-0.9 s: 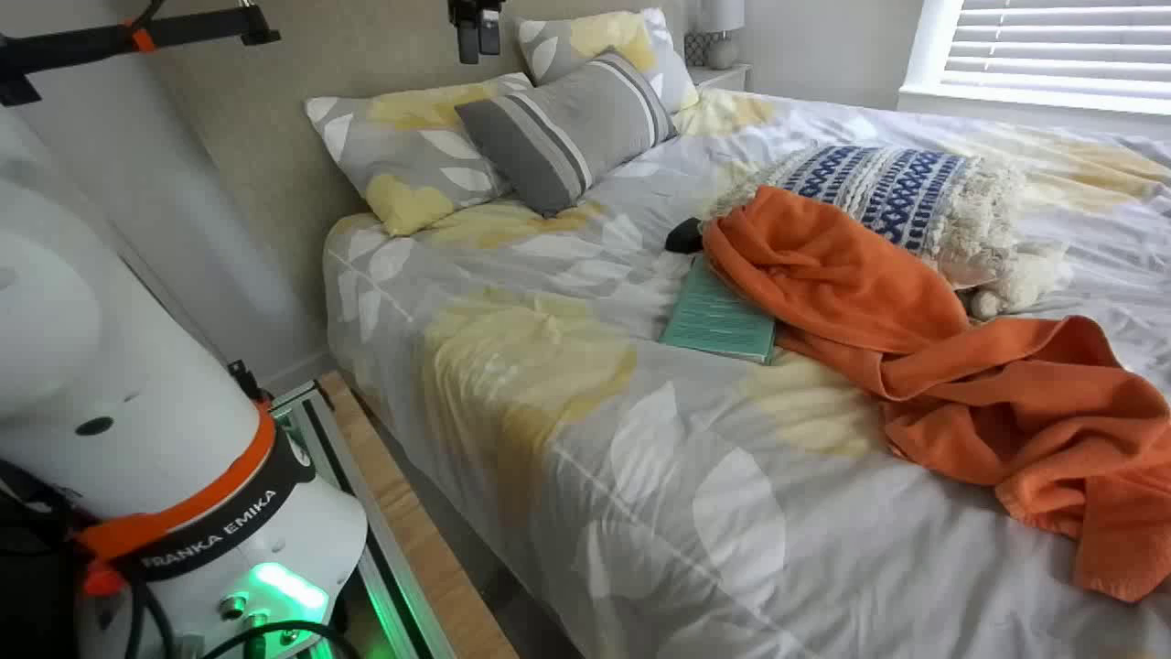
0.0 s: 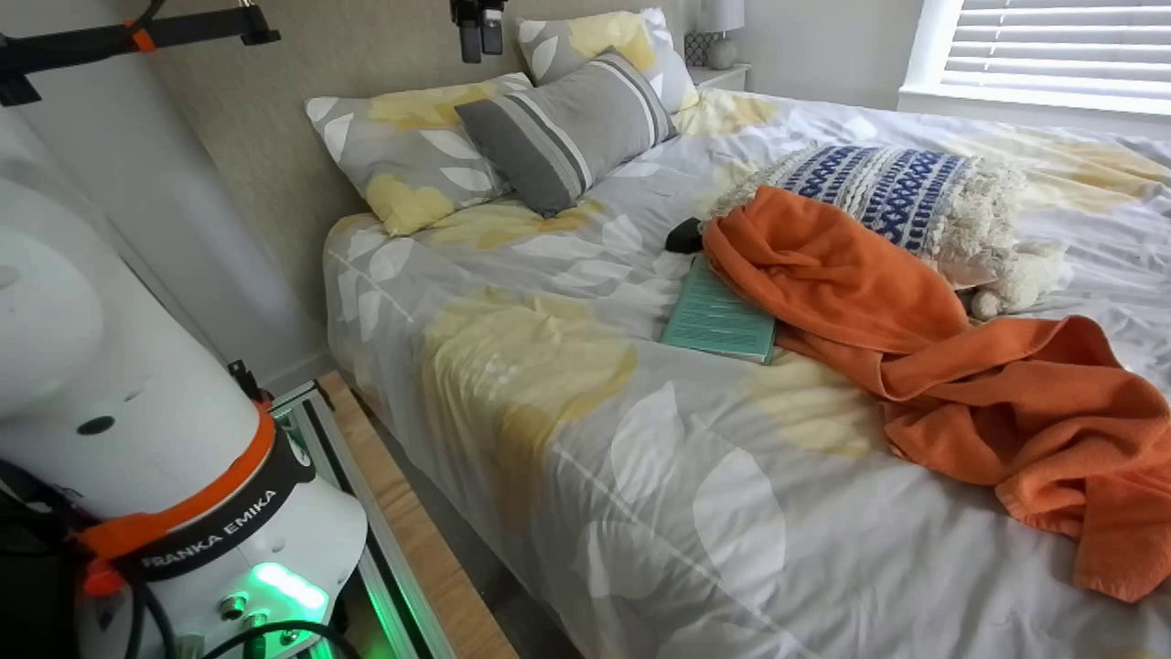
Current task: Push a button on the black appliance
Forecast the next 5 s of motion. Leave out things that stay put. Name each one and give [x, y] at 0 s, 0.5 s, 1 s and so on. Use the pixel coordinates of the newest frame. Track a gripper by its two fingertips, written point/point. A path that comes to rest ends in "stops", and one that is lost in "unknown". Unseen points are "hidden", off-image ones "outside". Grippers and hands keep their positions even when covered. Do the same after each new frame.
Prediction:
gripper: [496, 54]/[477, 63] [610, 66]/[580, 63] [677, 93]/[636, 85] [679, 131]/[639, 121] [683, 145]/[645, 131] [686, 143]/[648, 129] [695, 165]/[667, 154] [696, 184]/[689, 180] [694, 203]/[694, 203] [705, 212]/[704, 212] [707, 216]/[707, 216]

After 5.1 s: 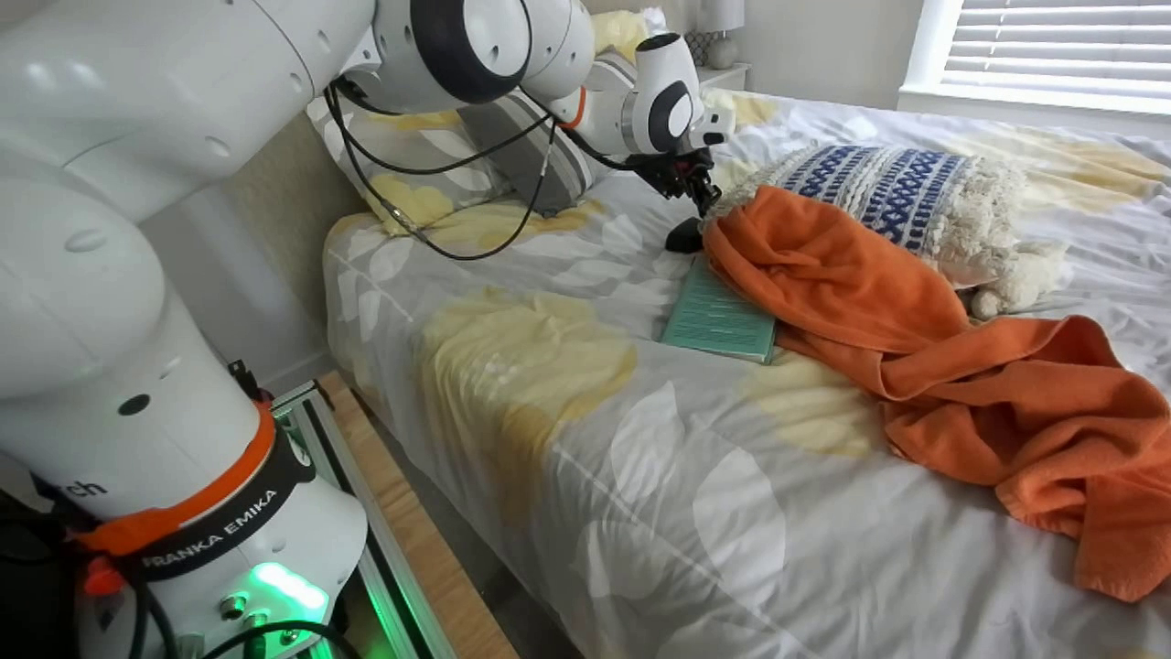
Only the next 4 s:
gripper: [708, 216]/[707, 216] [707, 219]/[707, 219] [705, 223]/[705, 223] [706, 225]/[706, 225] [705, 228]/[705, 228] [706, 221]/[705, 221] [704, 185]/[688, 180] [675, 153]/[649, 143] [658, 151]/[637, 139]

